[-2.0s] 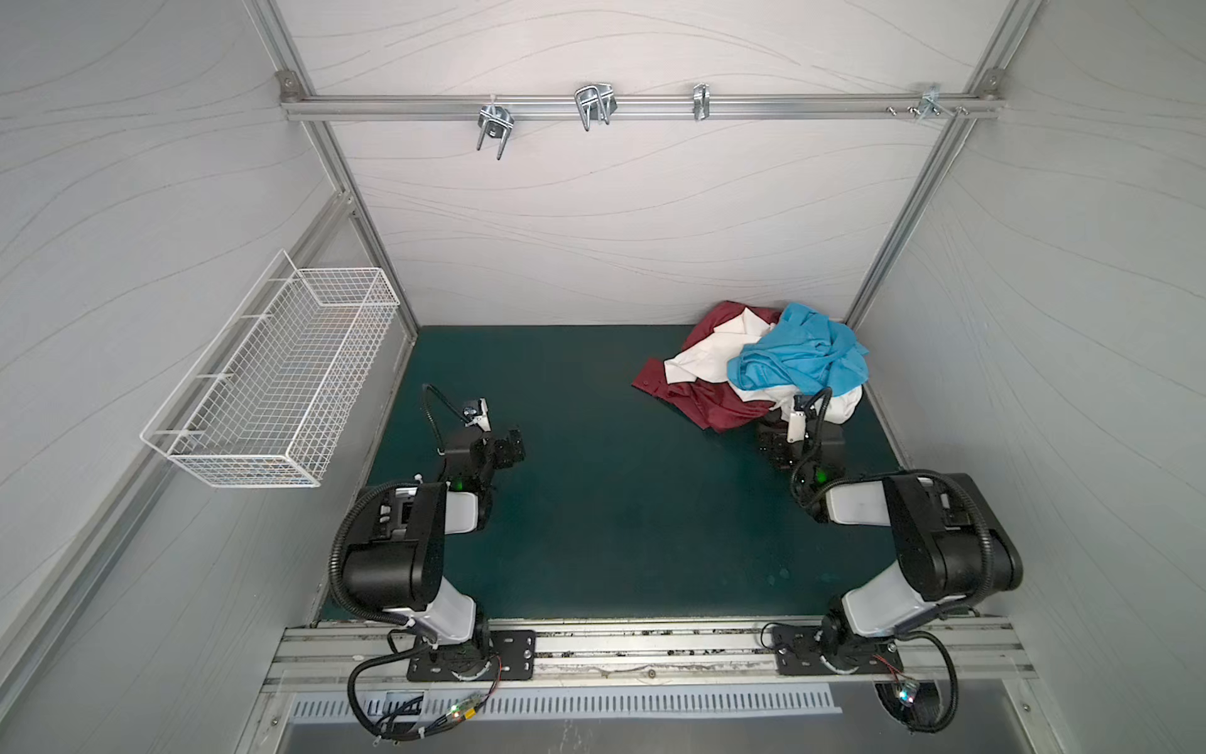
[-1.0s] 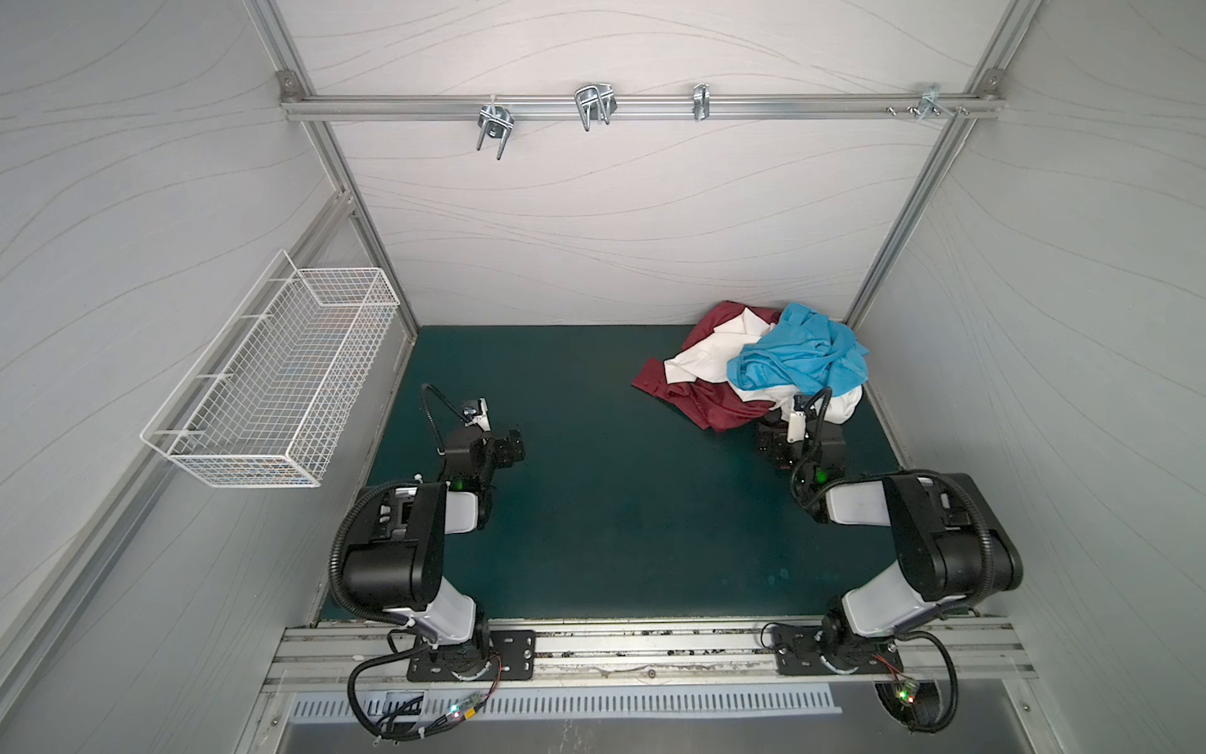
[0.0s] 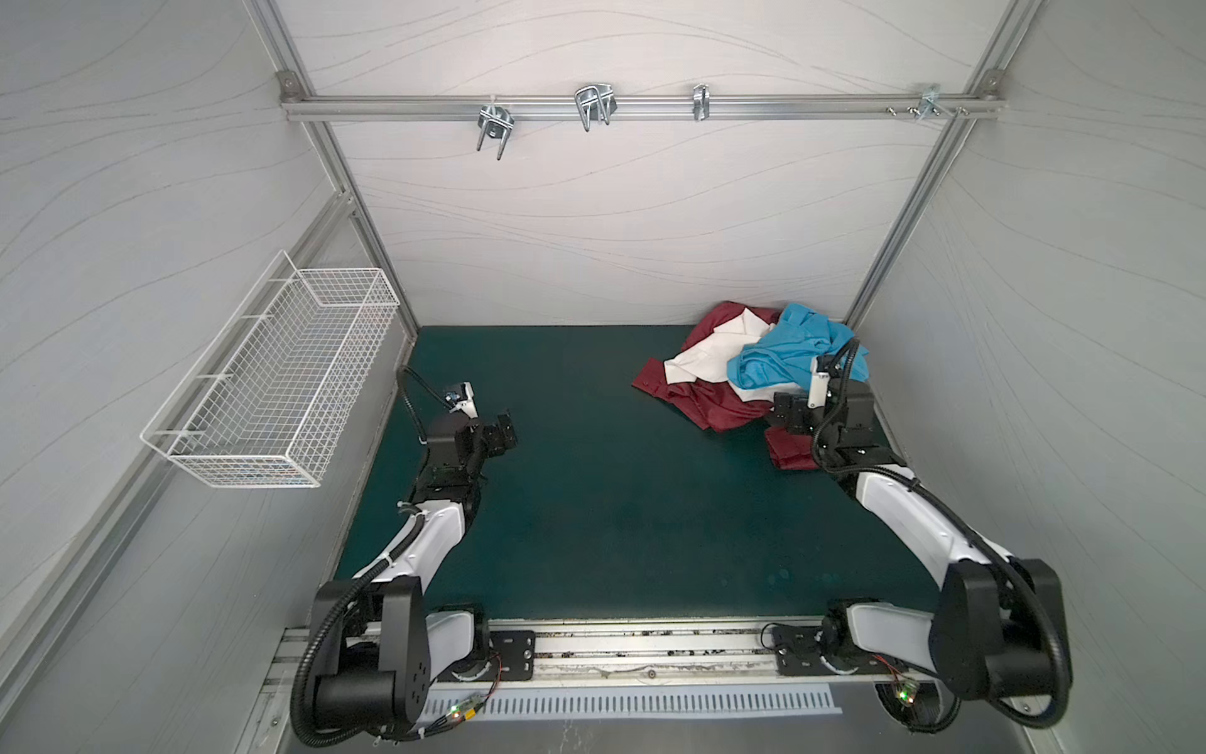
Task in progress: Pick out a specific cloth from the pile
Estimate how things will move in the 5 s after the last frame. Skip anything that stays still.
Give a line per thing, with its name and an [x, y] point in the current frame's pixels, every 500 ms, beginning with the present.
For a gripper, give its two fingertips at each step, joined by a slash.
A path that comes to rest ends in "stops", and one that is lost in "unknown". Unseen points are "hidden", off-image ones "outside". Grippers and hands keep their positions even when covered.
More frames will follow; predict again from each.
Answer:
white cloth: [750, 364] [750, 364] [750, 364] [750, 364] [750, 364] [750, 364] [750, 364] [750, 364] [759, 366] [778, 359] [796, 346]
blue cloth: [801, 352] [801, 352] [801, 352] [801, 352] [801, 352] [801, 352] [801, 352] [801, 352] [805, 345] [802, 333] [796, 328]
left gripper: [505, 418]/[514, 435] [562, 413]/[564, 420] [605, 440]/[609, 445] [609, 445]/[612, 451] [608, 448]/[613, 454] [602, 444]/[614, 458] [601, 443]/[614, 459] [601, 443]/[614, 462] [601, 443]/[614, 467] stops
right gripper: [769, 418]/[778, 396] [766, 417]/[775, 388] [760, 421]/[765, 398] [761, 424]/[767, 399] [760, 414]/[767, 392] [763, 410]/[772, 389] [765, 405]/[774, 391] [767, 398]/[773, 392] [784, 369]/[790, 362] [804, 327]/[810, 320] [826, 285]/[833, 278]

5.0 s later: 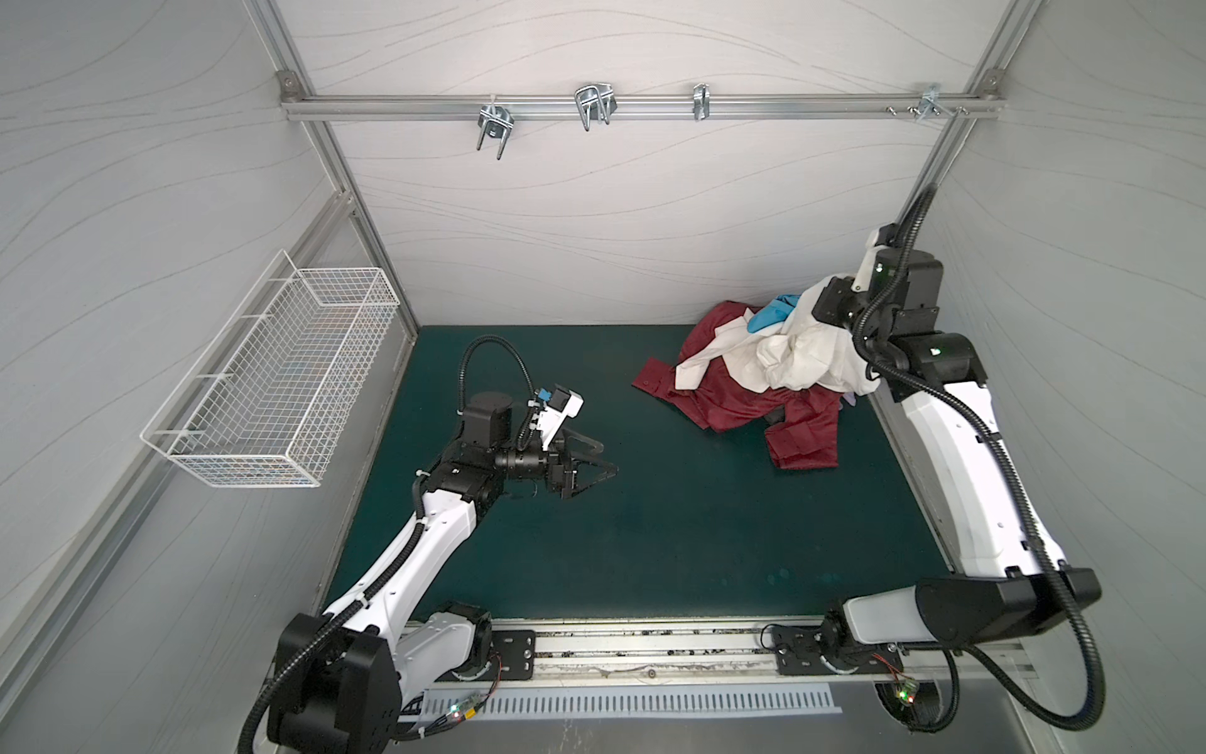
white cloth: [795, 347] [806, 328] [839, 318] [830, 320] [735, 349] [634, 396] [635, 420] [635, 430] [627, 433] [566, 454] [519, 445]
blue cloth: [797, 328] [788, 328] [778, 336] stops
right gripper: [823, 288]/[831, 281] [857, 243]/[867, 238] [922, 181]/[940, 174] [909, 151]/[932, 142] [742, 187]/[759, 172] [618, 290]/[625, 277] [644, 376]/[647, 366] [649, 397]/[651, 388] [633, 416]/[635, 406] [579, 427]/[580, 417] [552, 407]/[554, 397]

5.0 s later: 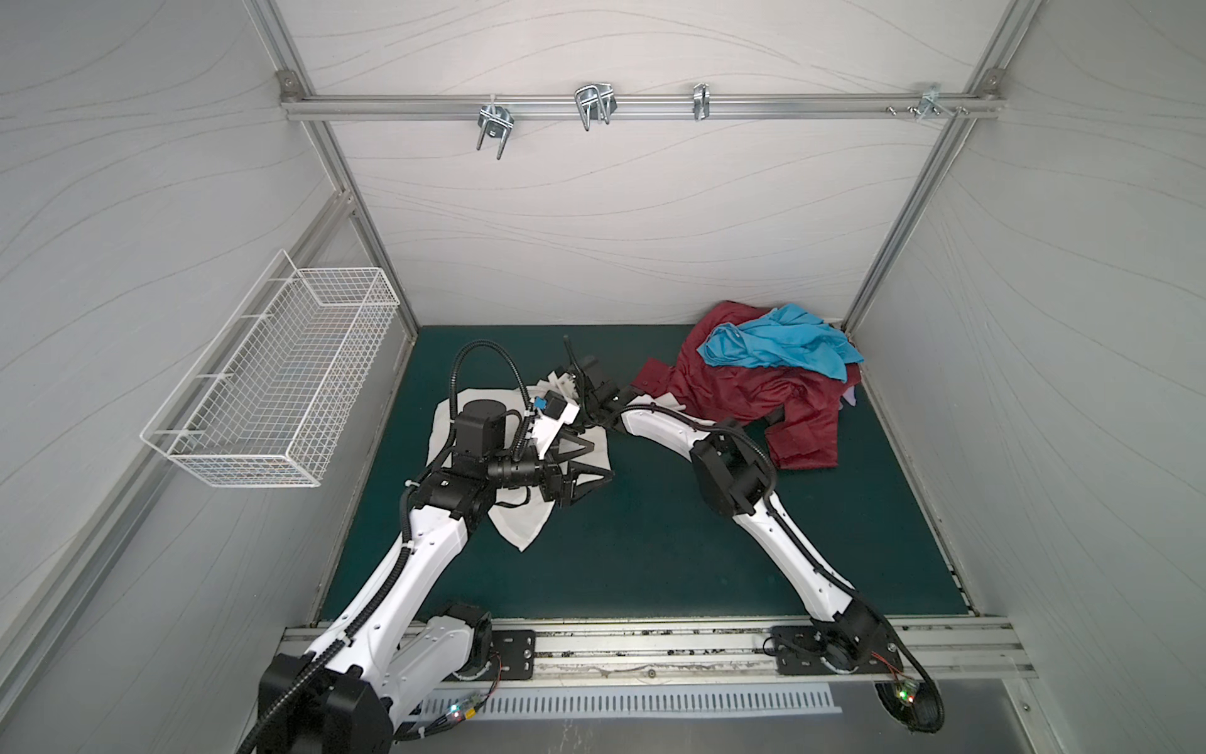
left gripper: [594, 445]/[612, 475] [594, 445]/[614, 475] [596, 445]/[614, 479] [596, 445]/[616, 481] [596, 445]/[616, 481] [596, 445]/[616, 481] [596, 445]/[616, 481] [597, 444]/[616, 479] [577, 436]/[583, 453] [517, 438]/[527, 444] [501, 438]/[512, 449]
right gripper: [552, 407]/[554, 398] [546, 402]/[550, 386] [567, 369]/[571, 358] [602, 376]/[607, 365] [609, 407]/[613, 395] [579, 422]/[583, 410] [574, 421]/[577, 408] [593, 395]/[603, 380] [719, 411]/[728, 391] [762, 459]/[768, 431] [764, 450]/[772, 425]

